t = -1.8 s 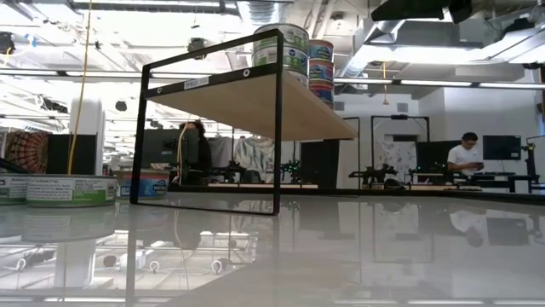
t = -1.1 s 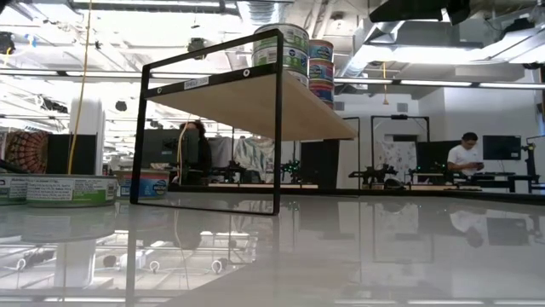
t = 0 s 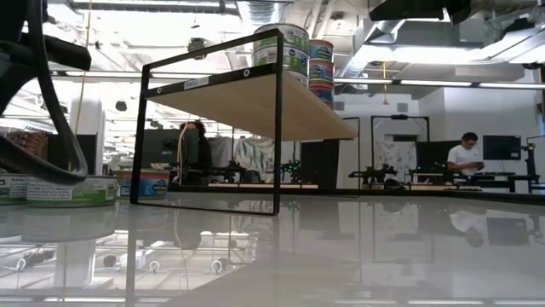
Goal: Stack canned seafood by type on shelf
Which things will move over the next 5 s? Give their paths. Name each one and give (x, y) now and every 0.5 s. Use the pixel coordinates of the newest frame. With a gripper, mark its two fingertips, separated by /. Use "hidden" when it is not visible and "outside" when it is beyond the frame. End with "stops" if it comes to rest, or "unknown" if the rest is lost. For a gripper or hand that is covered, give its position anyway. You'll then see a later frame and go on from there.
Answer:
green-label tuna can: hidden hidden hidden hidden (288, 9) (290, 11) (287, 11) hidden hidden (424, 191) (428, 191)
robot's left gripper: outside outside (48, 15)/outside outside outside (276, 12)/outside (271, 17)/outside (260, 36)/(268, 10) (249, 22)/outside outside outside
robot's right gripper: outside/(370, 16) outside/(371, 15) outside/(371, 15) outside/(371, 24) (358, 2)/(372, 26) outside/(374, 24) outside/(373, 21) outside/(376, 17) outside/(375, 16) (379, 70)/(395, 77) (438, 135)/(457, 130)

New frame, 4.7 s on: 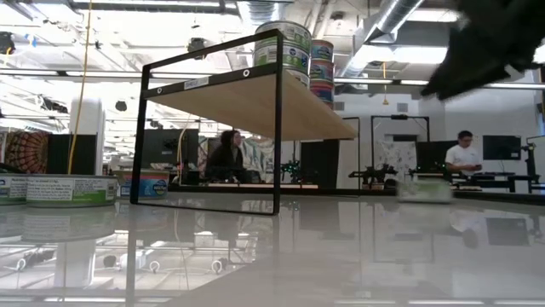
green-label tuna can: (424, 191) (431, 192) (439, 192) (445, 193) (445, 193) (443, 184) (427, 176) (414, 177) (424, 177) (437, 167) (423, 113)
robot's right gripper: (419, 95)/(435, 99) (434, 148)/(451, 137) (427, 170)/(444, 163) (434, 171)/(442, 157) (452, 191)/(457, 179) (453, 195)/(453, 195) (450, 196)/(450, 195) (439, 132)/(429, 129) (428, 154)/(404, 146) (459, 172)/(426, 165) (459, 150)/(441, 147)

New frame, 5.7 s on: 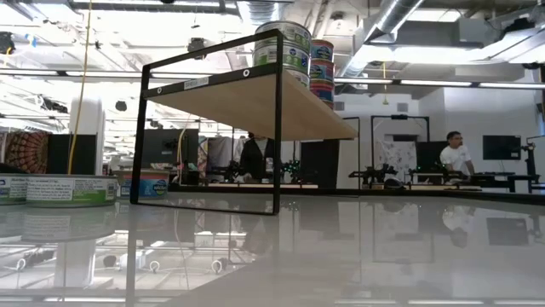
green-label tuna can: (72, 191) (72, 191) (72, 191) (72, 191) (72, 191) (72, 191) (72, 191) (77, 191) (58, 175) (41, 165) (39, 165)
robot's left gripper: outside outside outside outside outside (86, 69)/(43, 40) (58, 140)/(20, 144) (59, 180)/(36, 193) outside outside (49, 104)/outside
robot's right gripper: outside (294, 5)/outside (291, 14)/outside (285, 14)/outside outside outside outside/(370, 4) outside/(368, 8) outside/(368, 8) outside/(369, 5) outside/(366, 10)

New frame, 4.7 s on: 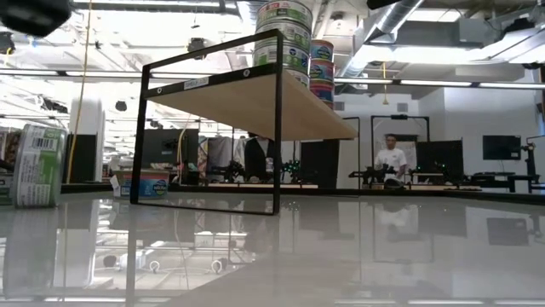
green-label tuna can: (39, 165) (39, 165) (39, 165) (40, 162) (45, 150) hidden hidden hidden hidden hidden hidden
robot's left gripper: outside (77, 110)/(4, 112) (75, 131)/(8, 128) (60, 144)/(22, 144) (77, 94)/(45, 90) outside outside outside outside outside outside
robot's right gripper: outside/(369, 5) (355, 4)/(366, 14) (355, 3)/(367, 13) (356, 3)/(367, 12) outside/(377, 8) (388, 23)/(396, 24) (389, 25)/(389, 16) outside outside outside outside

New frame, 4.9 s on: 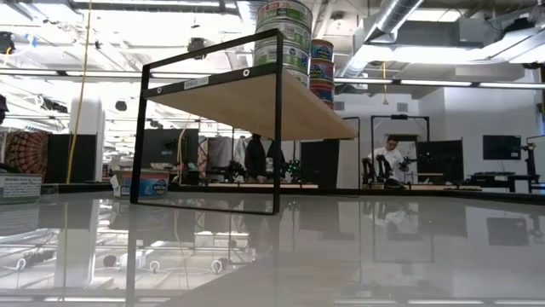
robot's right gripper: outside outside outside outside (293, 2)/outside (292, 2)/outside outside outside outside outside outside

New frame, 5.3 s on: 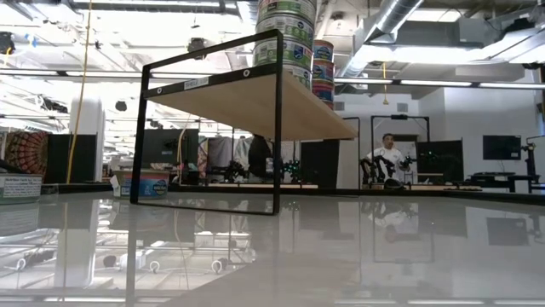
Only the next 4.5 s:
green-label tuna can: (9, 188) (9, 188) (9, 188) (10, 188) (12, 188) (7, 176) (3, 164) (2, 163) stops
robot's left gripper: (47, 2)/outside (5, 112)/outside outside outside outside outside outside (28, 112)/outside (7, 145)/outside outside
robot's right gripper: outside (328, 5)/(343, 10) (331, 5)/(345, 8) (330, 3)/(343, 6) (329, 2)/(343, 6) (329, 1)/(343, 5) (327, 2)/(342, 6) outside/(346, 3) stops

